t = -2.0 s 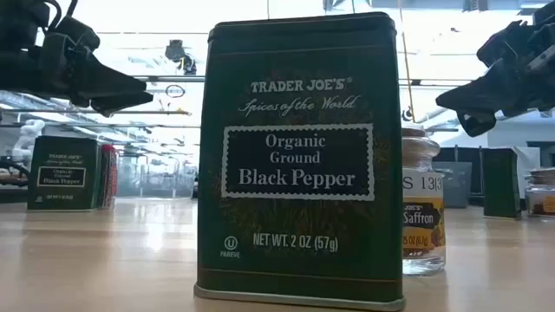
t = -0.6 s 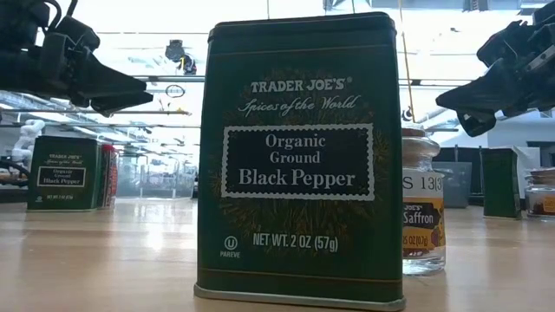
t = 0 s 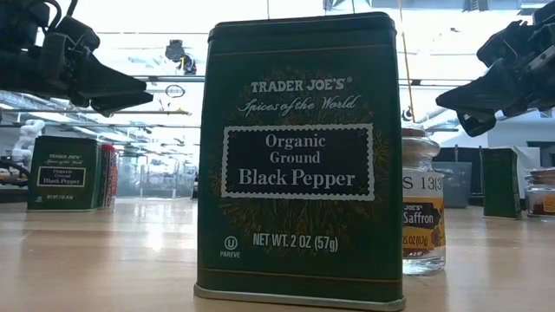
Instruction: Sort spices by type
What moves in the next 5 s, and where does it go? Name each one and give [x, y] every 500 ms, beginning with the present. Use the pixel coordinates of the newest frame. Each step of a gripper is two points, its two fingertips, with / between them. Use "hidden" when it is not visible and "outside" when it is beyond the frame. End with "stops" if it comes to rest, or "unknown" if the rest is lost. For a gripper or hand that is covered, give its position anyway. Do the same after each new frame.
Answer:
robot's left gripper: [153, 102]/[145, 92] [153, 102]/[145, 92] [154, 102]/[146, 92] [154, 93]/[145, 70] [156, 80]/[147, 51] [157, 61]/[140, 27] [191, 53]/[177, 23] [154, 73]/[138, 43] [154, 70]/[131, 48] [149, 75]/[121, 58] [151, 73]/[121, 56]
robot's right gripper: [439, 100]/[439, 100] [439, 100]/[439, 100] [431, 66]/[431, 66] [440, 15]/[440, 15] [416, 6]/[414, 11] outside/[349, 4] outside outside/[276, 1] outside/[211, 3] outside/[170, 30] outside/[205, 42]

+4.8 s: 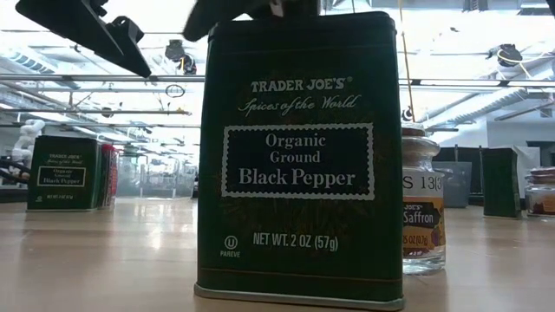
green black pepper tin: [300, 161] [300, 161] [300, 161] [301, 161] [302, 161] [303, 161] [303, 161] [303, 161] [303, 161] [298, 162] [284, 162]
glass saffron jar with cork lid: [397, 200] [397, 200] [397, 200] [401, 201] [406, 201] stops
robot's left gripper: [149, 75]/[118, 59] [152, 71]/[123, 54] [152, 71]/[123, 55] [152, 71]/[123, 55] [153, 71]/[123, 56] [153, 71]/[123, 56] [153, 71]/[123, 55] [153, 71]/[123, 56] [158, 61]/[130, 44] [156, 13]/outside [159, 41]/[102, 17]
robot's right gripper: outside/[189, 36] [182, 28]/[207, 61] [176, 63]/[204, 93] [182, 73]/[210, 102] outside outside outside outside/[338, 16] outside/[314, 31] outside/[298, 53] outside/[277, 61]

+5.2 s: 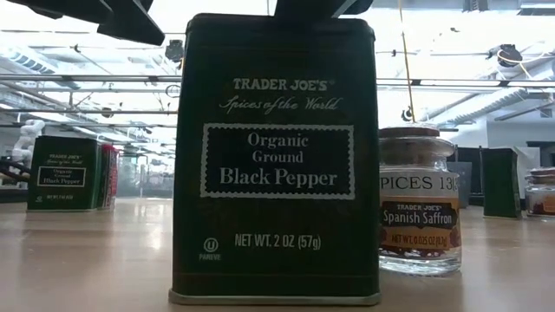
green black pepper tin: [277, 161] [274, 161] [272, 160] [272, 160] [272, 160] [271, 156] [270, 150] [263, 59] [296, 1] [350, 43] [401, 121]
robot's left gripper: [160, 39]/[104, 16] [170, 43]/[122, 23] [170, 43]/[121, 22] [168, 44]/[118, 23] [167, 47]/[116, 28] [166, 48]/[115, 29] [166, 48]/[115, 29] [166, 41]/[115, 21] [163, 5]/outside [171, 39]/[161, 31] [174, 47]/[170, 35]
robot's right gripper: outside/[281, 56] outside/[278, 49] outside/[262, 24] outside/[252, 32] outside/[254, 42] [249, 46]/[259, 94] [258, 111]/[265, 130] [245, 17]/[252, 54] outside [345, 41]/[346, 42] [398, 123]/[403, 122]

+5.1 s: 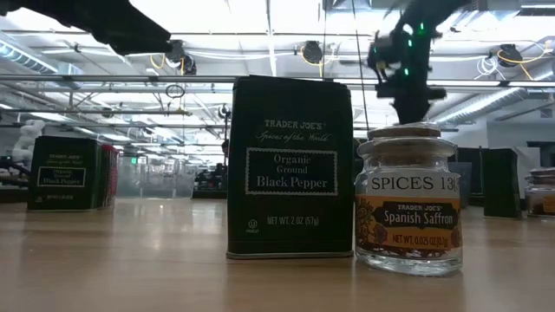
robot's left gripper: [175, 49]/[171, 37] [177, 52]/[173, 43] [177, 53]/[175, 45] [177, 53]/[176, 43] [177, 54]/[175, 44] [177, 54]/[176, 43] [177, 54]/[176, 43] [177, 54]/[176, 43] [179, 47]/[172, 30] [183, 60]/[174, 42] [196, 53]/[186, 38]
robot's right gripper: [405, 135]/[410, 135] [409, 160]/[412, 159] [405, 164]/[404, 164] [391, 169]/[390, 169] [385, 171]/[384, 171] [386, 181]/[383, 181] [390, 181]/[387, 180] [380, 140]/[378, 139] [352, 79]/[345, 87] [424, 60]/[406, 73] [513, 98]/[479, 108]

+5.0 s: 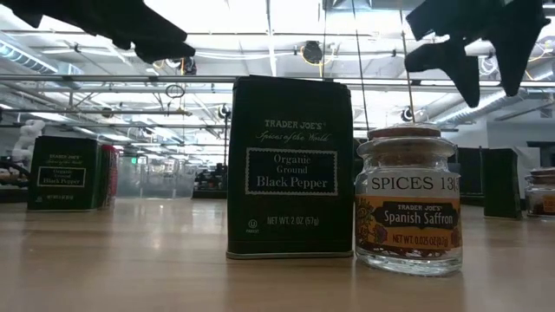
green black pepper tin: [501, 183] [501, 183] [501, 183] [500, 183] [499, 183] [497, 183] [492, 179] [457, 145] [401, 97] [406, 127] [406, 146]
robot's left gripper: [196, 53]/[186, 38] [197, 58]/[188, 44] [197, 58]/[188, 44] [197, 58]/[188, 44] [197, 58]/[188, 44] [197, 58]/[188, 44] [202, 57]/[197, 38] [215, 69]/[220, 57] [218, 81]/[222, 73] [194, 50]/[194, 39] [190, 59]/[189, 49]
robot's right gripper: [513, 98]/[479, 108] [529, 122]/[490, 130] [520, 137]/[483, 141] [528, 150]/[480, 152] [515, 156]/[471, 158] [520, 170]/[481, 172] [513, 169]/[493, 170] [457, 122]/[442, 123] [409, 88]/[401, 88] [416, 115]/[410, 115] [407, 145]/[401, 145]

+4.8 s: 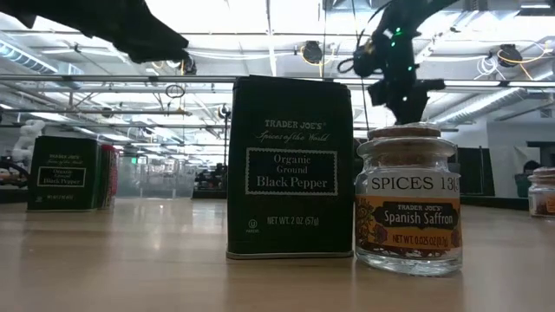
robot's left gripper: [190, 57]/[189, 46] [190, 59]/[189, 49] [190, 59]/[189, 49] [190, 59]/[190, 49] [190, 59]/[190, 49] [190, 59]/[190, 49] [190, 58]/[189, 48] [187, 62]/[182, 44] [140, 65]/[128, 34] [86, 116]/[67, 98] [89, 123]/[70, 115]
robot's right gripper: [412, 133]/[406, 133] [400, 152]/[394, 152] [398, 153]/[393, 153] [399, 166]/[394, 166] [399, 167]/[392, 167] [404, 155]/[397, 154] [367, 116]/[362, 118] [318, 71]/[307, 75] [262, 50]/[254, 53] [259, 74]/[250, 77] [301, 46]/[294, 50]

